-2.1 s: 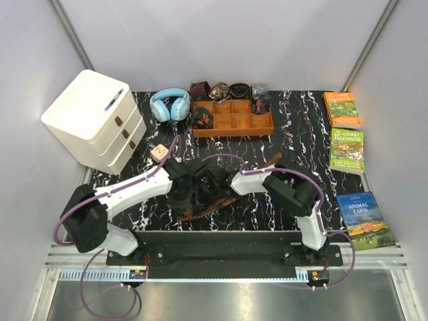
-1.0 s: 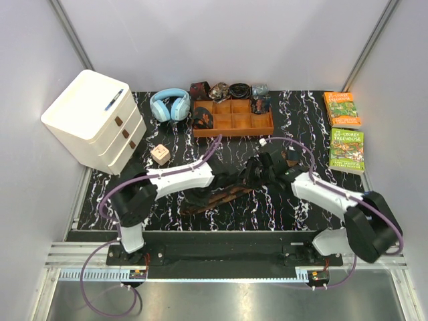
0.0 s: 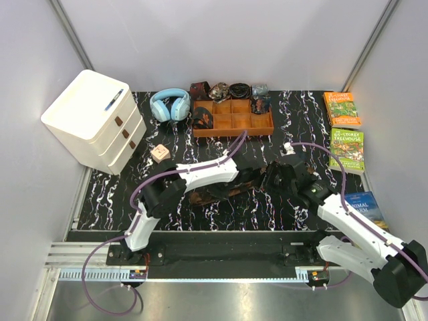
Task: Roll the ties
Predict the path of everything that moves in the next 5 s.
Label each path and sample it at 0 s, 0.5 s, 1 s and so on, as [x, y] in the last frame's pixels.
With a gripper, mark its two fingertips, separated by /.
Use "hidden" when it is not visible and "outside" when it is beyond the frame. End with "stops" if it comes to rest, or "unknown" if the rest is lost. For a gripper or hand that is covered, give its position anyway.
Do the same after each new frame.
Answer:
left gripper: [203, 199]/[201, 193] [206, 197]/[204, 191] [215, 195]/[207, 184] [204, 190]/[202, 182] [182, 197]/[191, 190] [184, 200]/[192, 193] [200, 213]/[206, 203] [199, 213]/[204, 201] [200, 206]/[201, 197] stops
right gripper: [262, 187]/[261, 180] [262, 187]/[261, 180] [261, 187]/[260, 180] [248, 188]/[246, 182] [222, 189]/[219, 183] [209, 182]/[204, 179] [219, 168]/[214, 167] [219, 180]/[214, 178] [216, 186]/[211, 184] stops

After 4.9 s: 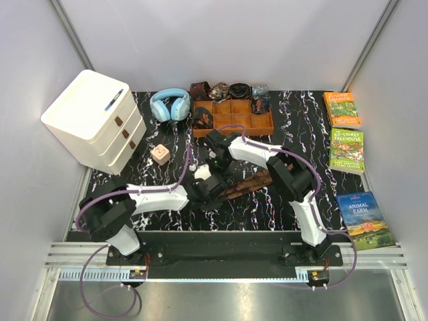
left gripper: [202, 206]/[203, 199] [203, 212]/[204, 204] [194, 217]/[199, 205] [199, 213]/[201, 201] [201, 210]/[202, 200] [202, 210]/[203, 202] [202, 212]/[203, 203] [190, 211]/[194, 201] [189, 208]/[195, 199] [198, 210]/[202, 200] [199, 210]/[203, 200]
right gripper: [218, 188]/[213, 186] [221, 175]/[216, 174] [214, 169]/[208, 168] [212, 183]/[207, 182] [215, 191]/[210, 189] [218, 189]/[213, 188] [226, 174]/[221, 172] [227, 172]/[221, 171] [208, 185]/[203, 184] [208, 194]/[203, 192] [211, 198]/[206, 196]

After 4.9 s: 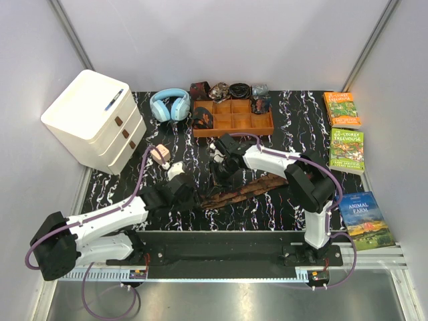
brown patterned tie: [257, 187] [257, 187] [257, 187] [257, 187] [256, 188] [251, 190] [249, 194] [249, 215] [248, 214] [250, 215] [252, 213]
left gripper: [199, 210]/[203, 200] [201, 209]/[203, 200] [203, 208]/[205, 201] [203, 206]/[205, 202] [201, 205]/[202, 201] [191, 208]/[193, 205] [187, 208]/[189, 205] [184, 208]/[187, 205] [196, 209]/[198, 205] [218, 215]/[219, 210] [218, 209]/[219, 204]
right gripper: [210, 197]/[205, 195] [213, 199]/[209, 197] [216, 201]/[211, 199] [216, 201]/[211, 199] [217, 197]/[212, 195] [220, 186]/[215, 184] [216, 198]/[211, 196] [223, 198]/[218, 196] [237, 182]/[232, 180] [250, 179]/[245, 177] [235, 192]/[230, 190]

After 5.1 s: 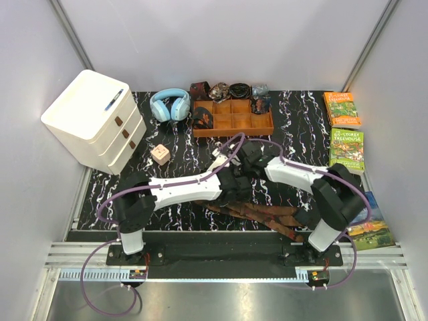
brown patterned tie: [253, 213] [250, 213] [245, 212] stops
left gripper: [217, 207]/[218, 203] [213, 208]/[215, 203] [211, 209]/[212, 204] [215, 211]/[216, 206] [219, 215]/[221, 210] [223, 217]/[224, 211] [222, 220]/[224, 209] [185, 203]/[193, 197] [171, 200]/[182, 196] [173, 201]/[185, 197] [176, 204]/[187, 199]
right gripper: [231, 195]/[226, 193] [218, 201]/[213, 199] [208, 203]/[203, 201] [211, 198]/[207, 196] [219, 191]/[215, 189] [226, 184]/[221, 182] [226, 180]/[221, 178] [221, 181]/[216, 179] [205, 199]/[200, 197] [204, 204]/[198, 202] [204, 207]/[199, 205]

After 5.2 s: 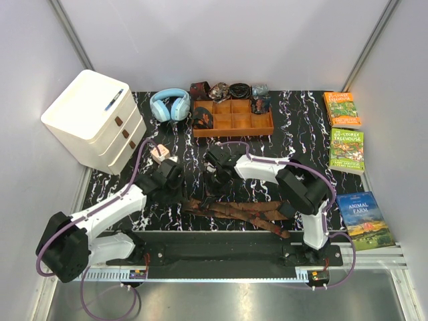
brown patterned tie: [242, 213] [242, 213] [242, 213] [239, 212] [231, 210] [227, 209] stops
left gripper: [177, 206]/[187, 200] [183, 209]/[190, 201] [186, 209]/[191, 202] [184, 205]/[186, 201] [180, 201]/[183, 198] [180, 201]/[184, 198] [185, 204]/[189, 201] [192, 206]/[195, 202] [198, 205]/[201, 202] [197, 201]/[204, 197] [182, 195]/[196, 191]
right gripper: [205, 207]/[200, 205] [207, 207]/[201, 205] [207, 207]/[201, 205] [206, 205]/[201, 203] [205, 198]/[200, 196] [197, 202]/[192, 200] [196, 202]/[191, 200] [208, 194]/[204, 192] [221, 186]/[216, 184] [226, 188]/[221, 186] [219, 192]/[213, 189]

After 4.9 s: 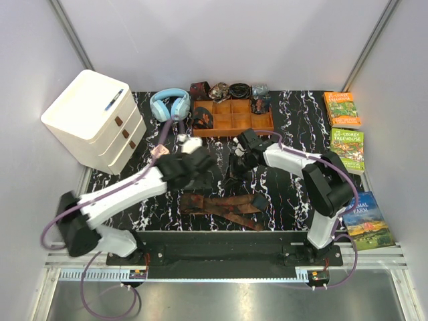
left gripper: [187, 191]/[203, 188] [172, 205]/[182, 198] [173, 203]/[183, 196] [180, 208]/[187, 200] [183, 206]/[188, 199] [183, 202]/[186, 198] [183, 196]/[187, 193] [190, 197]/[194, 194] [197, 200]/[201, 198] [203, 199]/[208, 198] [204, 198]/[222, 197]
right gripper: [227, 189]/[221, 187] [200, 198]/[195, 196] [201, 204]/[195, 201] [204, 207]/[199, 204] [204, 207]/[199, 204] [203, 205]/[197, 202] [199, 201]/[194, 198] [202, 200]/[197, 197] [209, 198]/[205, 195] [228, 192]/[223, 189] [234, 191]/[229, 189]

